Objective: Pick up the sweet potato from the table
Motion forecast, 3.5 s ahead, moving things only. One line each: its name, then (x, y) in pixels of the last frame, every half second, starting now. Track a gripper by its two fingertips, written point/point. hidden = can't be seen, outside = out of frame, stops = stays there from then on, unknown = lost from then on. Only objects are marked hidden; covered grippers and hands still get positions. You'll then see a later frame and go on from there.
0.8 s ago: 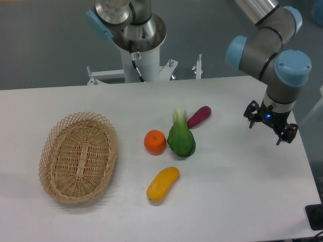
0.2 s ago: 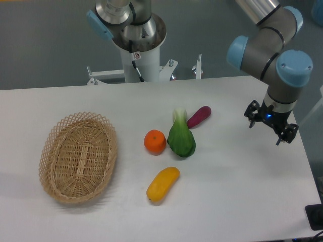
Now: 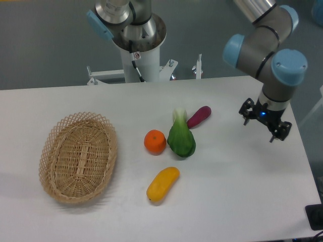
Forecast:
purple sweet potato: (199, 116) (199, 116) (199, 116) (199, 116) (199, 116) (203, 116) (221, 116) (235, 116)
gripper: (273, 141)/(249, 125) (240, 125)/(220, 109) (216, 116)/(199, 99) (211, 116)/(194, 100) (207, 120)/(195, 110) (204, 116)/(201, 114) (228, 116)/(225, 114) (250, 117)/(247, 116)

